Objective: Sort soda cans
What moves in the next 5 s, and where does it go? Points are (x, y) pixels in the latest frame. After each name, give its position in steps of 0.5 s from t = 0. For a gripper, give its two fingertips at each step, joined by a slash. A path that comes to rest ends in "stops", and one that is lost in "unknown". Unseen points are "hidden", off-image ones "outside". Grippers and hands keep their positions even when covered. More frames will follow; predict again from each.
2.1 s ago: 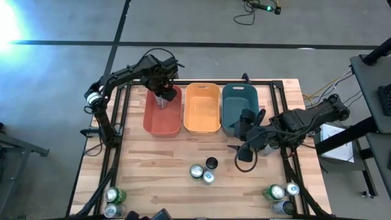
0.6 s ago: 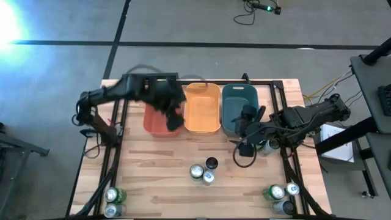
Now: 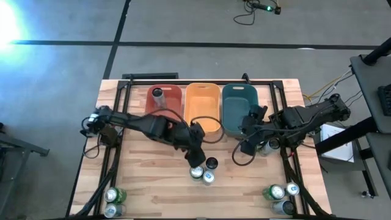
left gripper: (195, 153)/(202, 131) (204, 161)/(210, 140) (207, 169)/(216, 149) (207, 172)/(218, 153) (207, 172)/(216, 159) (208, 171)/(215, 159) (206, 165)/(213, 154) (187, 135)/(191, 124) (172, 115)/(174, 103) (169, 115)/(171, 103) (169, 112)/(171, 100)
right gripper: (235, 139)/(238, 125) (236, 139)/(238, 124) (237, 139)/(238, 125) (237, 139)/(238, 125) (237, 139)/(238, 125) (237, 139)/(238, 125) (237, 139)/(238, 124) (236, 139)/(238, 124) (235, 138)/(238, 123) (232, 137)/(235, 122) (225, 136)/(229, 118)

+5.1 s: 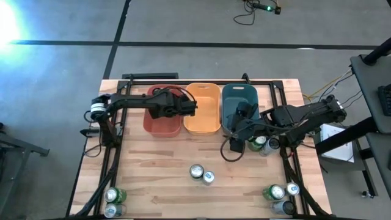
left gripper: (169, 111)/(170, 99) (169, 109)/(170, 97) (169, 111)/(170, 95) (174, 114)/(175, 95) (202, 131)/(186, 114) (207, 147)/(197, 130) (207, 147)/(197, 130) (202, 147)/(194, 130) (190, 144)/(184, 126) (171, 144)/(168, 126) (160, 144)/(159, 126)
right gripper: (224, 136)/(227, 117) (225, 134)/(229, 114) (225, 134)/(229, 114) (243, 136)/(247, 119) (268, 138)/(269, 119) (267, 153)/(262, 136) (269, 152)/(264, 139) (266, 152)/(261, 142) (256, 153)/(251, 142) (228, 151)/(225, 140) (202, 152)/(200, 140)

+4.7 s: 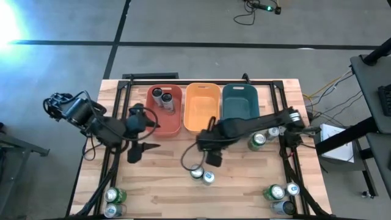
left gripper: (161, 145)/(160, 126) (159, 143)/(158, 126) (168, 141)/(165, 124) (185, 147)/(184, 129) (191, 154)/(197, 136) (190, 155)/(196, 141) (190, 154)/(195, 143) (188, 149)/(192, 137) (178, 137)/(182, 125) (162, 122)/(168, 112) (155, 117)/(162, 107)
right gripper: (212, 150)/(210, 138) (195, 153)/(193, 141) (198, 149)/(195, 132) (207, 140)/(205, 122) (215, 142)/(212, 124) (216, 147)/(213, 129) (218, 150)/(215, 131) (225, 142)/(225, 123) (230, 134)/(235, 115) stops

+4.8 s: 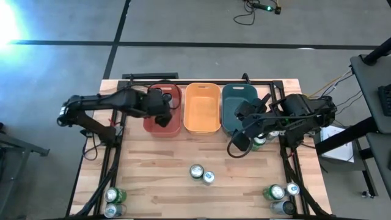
left gripper: (156, 117)/(162, 107) (155, 117)/(161, 107) (154, 116)/(161, 106) (152, 116)/(163, 103) (159, 115)/(166, 103) (175, 120)/(170, 107) (185, 141)/(181, 126) (189, 143)/(187, 126) stops
right gripper: (231, 133)/(236, 114) (229, 135)/(234, 117) (228, 136)/(233, 118) (227, 136)/(232, 119) (231, 146)/(234, 129) (243, 171)/(239, 156) (266, 193)/(257, 177) (279, 211)/(266, 198) (285, 213)/(271, 202) (285, 213)/(276, 203) (285, 214)/(276, 205)

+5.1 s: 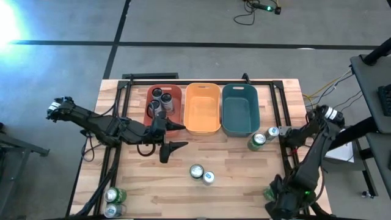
slim silver can with black top: hidden (255, 207) (234, 171) (230, 151) (222, 148) (209, 148) (208, 148) (208, 148) (208, 149) hidden hidden
left gripper: (188, 143)/(186, 127) (188, 143)/(186, 126) (188, 143)/(186, 127) (188, 142)/(185, 128) (183, 141)/(179, 128) (173, 143)/(167, 130) (181, 145)/(176, 131) (190, 147)/(185, 133) (200, 147)/(195, 133) (213, 146)/(206, 130) (211, 153)/(214, 134)
right gripper: (285, 214)/(276, 205) (259, 211)/(251, 202) (238, 176)/(232, 166) (232, 157)/(228, 146) (223, 154)/(221, 142) (210, 154)/(208, 142) (216, 145)/(214, 130) (222, 136)/(221, 119) (230, 132)/(230, 114) (240, 137)/(241, 119) (250, 145)/(249, 130)

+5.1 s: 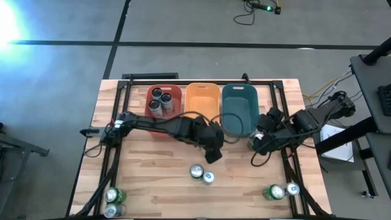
left gripper: (210, 155)/(215, 135) (207, 155)/(212, 139) (206, 154)/(210, 141) (206, 153)/(210, 141) (204, 149)/(208, 137) (194, 138)/(198, 126) (172, 127)/(176, 115) (167, 126)/(170, 115) (167, 124)/(170, 112) stops

